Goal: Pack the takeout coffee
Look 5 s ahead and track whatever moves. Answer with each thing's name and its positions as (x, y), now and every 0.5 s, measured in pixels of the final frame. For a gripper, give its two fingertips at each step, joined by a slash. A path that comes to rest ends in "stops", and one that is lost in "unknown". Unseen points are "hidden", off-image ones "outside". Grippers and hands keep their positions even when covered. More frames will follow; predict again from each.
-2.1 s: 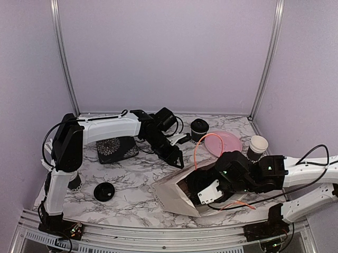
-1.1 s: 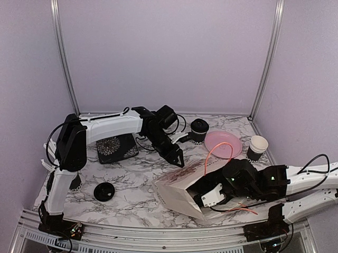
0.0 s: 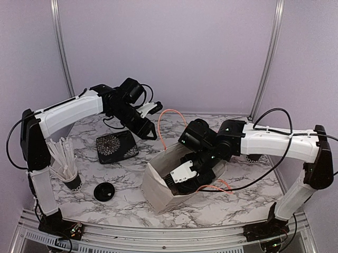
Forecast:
paper bag with orange handles: (182, 176) (179, 175) (175, 173) (174, 171) (174, 169) (176, 170) (178, 170) (179, 170) (173, 152) (180, 160) (187, 176)
black lidded coffee cup: hidden hidden hidden hidden hidden hidden hidden hidden (180, 161) (185, 162) (191, 170)
brown cardboard cup carrier: hidden hidden hidden hidden hidden hidden hidden hidden hidden (173, 167) (179, 173)
robot's left gripper: (148, 134)/(156, 139) (146, 131)/(154, 137) (145, 130)/(154, 136) (144, 127)/(152, 132) (138, 117)/(148, 123) (146, 121)/(153, 131) (159, 133)/(162, 137) (162, 133)/(162, 133) (159, 121)/(159, 121) (179, 149)/(179, 150) (182, 160)/(182, 160)
robot's right gripper: (193, 187)/(185, 171) (192, 187)/(184, 172) (187, 186)/(181, 171) (185, 184)/(181, 169) (184, 183)/(181, 168) (184, 185)/(180, 165) (185, 185)/(181, 162) (180, 169)/(175, 145) (200, 121)/(198, 93) (220, 120)/(223, 98) (220, 115)/(227, 95)

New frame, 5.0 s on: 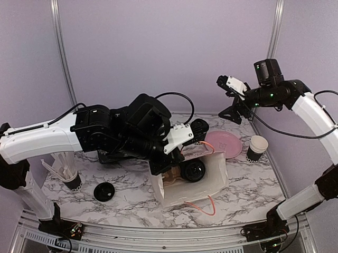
paper bag with orange handles: (187, 177) (173, 147) (161, 138) (158, 137) stops
black lidded coffee cup: (199, 132) (199, 132) (199, 132) (199, 132) (199, 132) (200, 134) (205, 134) (197, 163) (176, 184) (163, 191) (163, 191)
black lidded coffee cup: (192, 170) (178, 150) hidden hidden hidden hidden hidden hidden hidden hidden hidden
brown cardboard cup carrier: (180, 173) (169, 158) hidden hidden hidden hidden hidden hidden hidden hidden hidden
robot's left gripper: (182, 159)/(182, 159) (157, 120)/(158, 120) (151, 116)/(152, 117) (146, 111)/(151, 114) (145, 111)/(151, 114) (145, 111)/(151, 115) (141, 105)/(150, 110) (133, 94)/(146, 101) (120, 92)/(133, 98) (109, 110)/(121, 118) (136, 144)/(143, 160)
robot's right gripper: (220, 115)/(227, 95) (209, 121)/(217, 106) (199, 124)/(208, 112) (196, 129)/(206, 118) (196, 129)/(204, 121) (197, 128)/(204, 122) (203, 127)/(209, 120) (204, 157)/(207, 145) (173, 186)/(171, 171) (164, 194)/(160, 175) (195, 168)/(192, 143)

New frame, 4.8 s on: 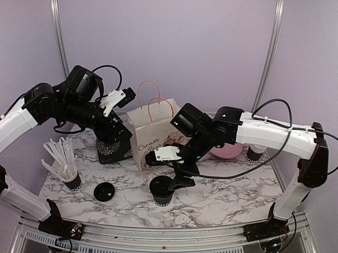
black lidded coffee cup: (163, 191) (163, 191) (163, 191) (163, 191) (163, 191) (163, 191) (162, 191) (160, 187) (150, 179) (144, 176) (140, 173)
robot's left gripper: (121, 124)/(131, 136) (150, 165)/(155, 183) (164, 173)/(167, 193) (161, 172)/(165, 191) (162, 176)/(165, 194) (161, 176)/(165, 193) (161, 175)/(165, 196) (159, 173)/(163, 190) (138, 161)/(145, 179) (134, 161)/(141, 179) (133, 159)/(140, 176)
robot's right gripper: (170, 188)/(164, 163) (211, 165)/(214, 146) (213, 160)/(218, 142) (213, 160)/(217, 142) (212, 161)/(216, 143) (211, 159)/(215, 142) (209, 157)/(212, 141) (209, 139)/(212, 123) (180, 103)/(185, 93) (186, 109)/(189, 94) (170, 120)/(170, 118)

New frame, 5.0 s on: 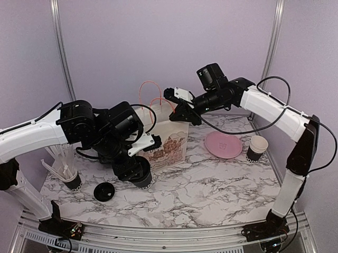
paper bag with orange handles: (158, 138) (184, 164) (193, 171) (197, 174) (198, 173) (198, 173) (198, 169) (198, 157) (198, 156) (198, 157) (197, 161)
black lidded coffee cup: (140, 173) (140, 167) (142, 161) (143, 155) (146, 149) (140, 145) (141, 127) (157, 115) (166, 122) (185, 140) (186, 149)
black lidded coffee cup: hidden hidden hidden hidden hidden hidden hidden (199, 156) (203, 161) (204, 162) (203, 167)
brown cardboard cup carrier: hidden hidden hidden hidden hidden hidden hidden (188, 164) (191, 168) (191, 169) (190, 173)
robot's left gripper: (132, 159)/(140, 176) (131, 156)/(140, 173) (134, 145)/(144, 162) (133, 140)/(144, 156) (135, 136)/(146, 152) (130, 132)/(142, 148) (129, 118)/(142, 133) (137, 101)/(152, 116) (149, 109)/(164, 126) (175, 126)/(188, 145) (179, 134)/(190, 155)
robot's right gripper: (171, 119)/(171, 118) (196, 131)/(196, 130) (205, 133)/(205, 133) (214, 160)/(209, 146) (211, 128)/(210, 114) (205, 134)/(204, 128) (200, 128)/(200, 128) (204, 123)/(204, 122) (205, 123)/(205, 123) (206, 124)/(206, 124) (205, 126)/(205, 126)

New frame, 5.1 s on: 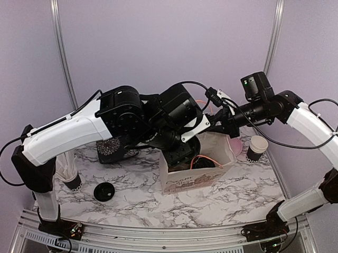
paper bag with orange handles: (196, 162) (197, 164) (192, 173) (182, 185) (181, 188) (180, 189) (178, 191) (177, 189) stops
black lidded coffee cup: (186, 150) (181, 163) (178, 174) hidden hidden hidden hidden hidden hidden hidden hidden
black lidded coffee cup: (202, 168) (203, 171) (203, 177) (201, 182) (200, 183) (199, 185) stops
brown cardboard cup carrier: (190, 174) hidden hidden hidden hidden hidden hidden hidden hidden hidden (183, 189)
robot's left gripper: (180, 137)/(191, 157) (178, 147)/(186, 168) (173, 160)/(179, 183) (170, 166)/(174, 189) (170, 170)/(172, 193) (172, 173)/(172, 195) (174, 171)/(174, 192) (174, 170)/(174, 190) (174, 171)/(174, 191) (173, 171)/(173, 191) (169, 169)/(170, 189)
robot's right gripper: (205, 128)/(205, 128) (206, 132)/(207, 130) (210, 119)/(208, 110) (189, 136)/(190, 130) (185, 154)/(187, 150) (179, 169)/(180, 166) (178, 172)/(178, 169) (178, 173)/(178, 170) (177, 174)/(177, 171) (176, 174)/(177, 171) (176, 172)/(177, 168)

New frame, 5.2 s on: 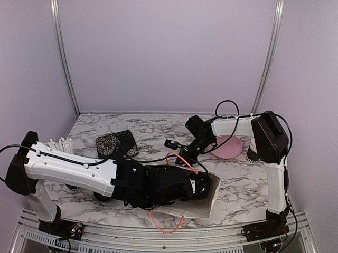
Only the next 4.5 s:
paper bag with orange handles: (175, 189) (174, 189) (174, 188) (174, 190) (171, 195) (171, 196) (171, 196) (170, 195) stops
black lidded coffee cup: (198, 185) (197, 185) (197, 185) (196, 186) (195, 191) (195, 192) (194, 192) (193, 191) (192, 189) (191, 188)
robot's left gripper: (168, 170)/(169, 190) (168, 170)/(170, 190) (169, 171)/(170, 191) (166, 171)/(167, 192) (165, 175)/(166, 196) (166, 178)/(166, 199) (165, 180)/(166, 200) (165, 179)/(166, 199) (165, 177)/(166, 197) (165, 177)/(167, 196)
robot's right gripper: (175, 170)/(176, 166) (174, 171)/(175, 167) (173, 174)/(173, 169) (172, 170)/(173, 165) (170, 167)/(171, 160) (171, 168)/(172, 161) (172, 169)/(172, 162) (172, 175)/(173, 169) stops

